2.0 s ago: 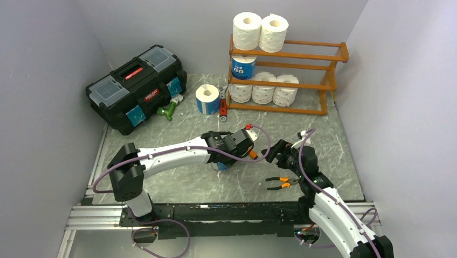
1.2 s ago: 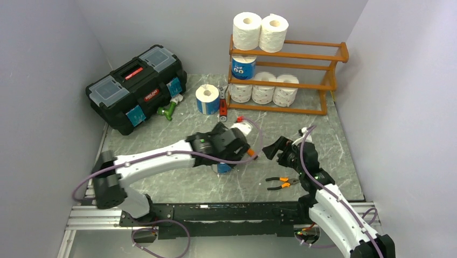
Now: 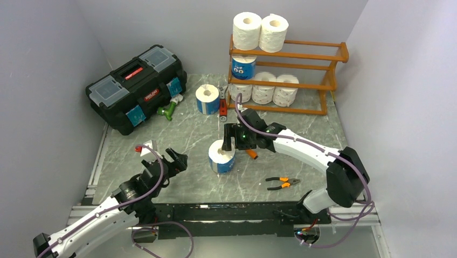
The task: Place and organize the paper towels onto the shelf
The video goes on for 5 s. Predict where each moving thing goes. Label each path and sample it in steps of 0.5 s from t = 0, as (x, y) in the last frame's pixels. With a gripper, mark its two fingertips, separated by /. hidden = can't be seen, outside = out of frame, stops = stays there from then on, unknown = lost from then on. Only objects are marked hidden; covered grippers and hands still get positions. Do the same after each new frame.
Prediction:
blue-wrapped paper roll: (222, 156) (222, 156) (222, 156) (227, 152) (249, 126) (264, 102) (268, 83) (271, 74) stops
robot's right gripper: (223, 148)/(239, 147) (223, 151)/(238, 149) (223, 152)/(235, 150) (226, 152)/(235, 151) (247, 126)/(255, 129) (276, 96)/(283, 103) (278, 71)/(285, 78) (277, 73)/(284, 80) (279, 70)/(285, 78) (277, 67)/(283, 74) (277, 66)/(283, 74)

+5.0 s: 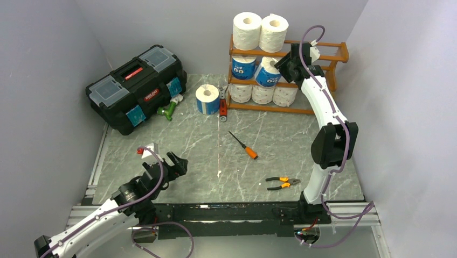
robot's right gripper: (277, 66)/(283, 74) (279, 65)/(285, 73) (278, 64)/(285, 71) (276, 60)/(284, 70) (275, 57)/(285, 68) (275, 56)/(288, 69) (270, 83)/(286, 93) (276, 90)/(284, 92) (268, 79)/(278, 81) (265, 77)/(275, 79) (264, 76)/(274, 78)

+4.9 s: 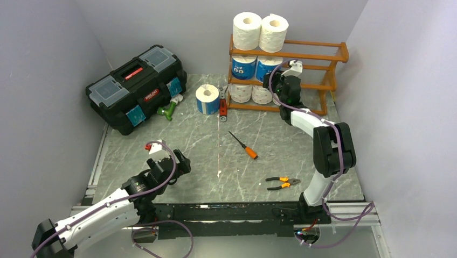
blue-wrapped paper roll: (208, 99) (208, 99) (208, 99) (208, 99) (208, 99) (208, 99) (208, 99) (208, 99) (208, 100) (206, 105) (205, 123)
robot's left gripper: (171, 166)/(188, 160) (171, 166)/(188, 160) (171, 166)/(188, 160) (171, 165)/(189, 159) (173, 155)/(191, 149) (183, 130)/(199, 120) (189, 106)/(204, 96) (192, 101)/(206, 93) (194, 102)/(208, 96) (197, 102)/(204, 98) (194, 117)/(202, 116)
robot's right gripper: (264, 76)/(274, 78) (264, 75)/(274, 77) (263, 75)/(274, 77) (265, 81)/(279, 84) (254, 103)/(273, 111) (261, 132)/(278, 140) (256, 147)/(273, 152) (256, 148)/(273, 152) (257, 147)/(274, 151) (259, 146)/(277, 149) (261, 143)/(279, 147)

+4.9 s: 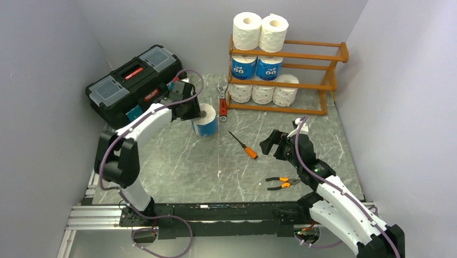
blue-wrapped paper roll: (204, 120) (214, 151) (220, 159) (224, 160) (224, 160) (224, 160) (224, 160) (225, 160) (231, 152) (272, 125) (280, 125)
robot's left gripper: (193, 117)/(201, 115) (210, 140)/(215, 146) (221, 145)/(223, 153) (219, 131)/(225, 149) (175, 138)/(195, 137) (165, 157)/(182, 151) (167, 160)/(184, 154) (169, 162)/(186, 157) (170, 163)/(187, 157) (173, 163)/(189, 158) (176, 166)/(192, 161)
robot's right gripper: (261, 143)/(279, 147) (260, 141)/(277, 144) (258, 141)/(276, 142) (259, 142)/(276, 143) (232, 139)/(249, 135) (228, 151)/(245, 142) (225, 152)/(241, 143) (226, 154)/(237, 147) (233, 148)/(241, 146) (282, 121)/(287, 128) (291, 127)/(293, 135)

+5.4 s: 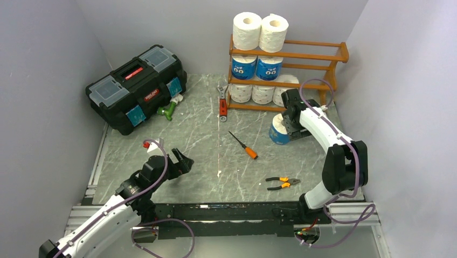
blue-wrapped paper roll: (282, 128) (283, 128) (283, 128) (283, 128) (281, 128) (279, 128) (283, 118) (291, 97) (294, 84) (295, 80) (294, 77)
robot's right gripper: (287, 121)/(293, 137) (280, 103)/(298, 113) (282, 119)/(300, 124) (289, 119)/(303, 124) (287, 123)/(297, 127) (285, 123)/(292, 127) (290, 114)/(296, 120) (303, 95)/(306, 103) (303, 83)/(307, 91) (302, 81)/(305, 89) (302, 76)/(305, 84)

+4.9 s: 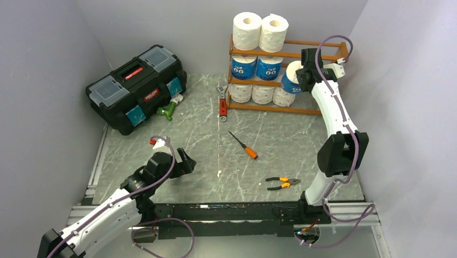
blue-wrapped paper roll: (294, 78) (293, 74) (293, 73) (293, 73) (293, 73) (294, 73) (295, 72) (295, 72) (294, 70) stops
robot's right gripper: (302, 77)/(305, 85) (302, 72)/(304, 80) (304, 70)/(306, 78) (302, 68)/(305, 78) (300, 64)/(303, 76) (303, 69)/(308, 78) (299, 87)/(299, 88) (298, 81)/(299, 82) (297, 79)/(297, 79) stops

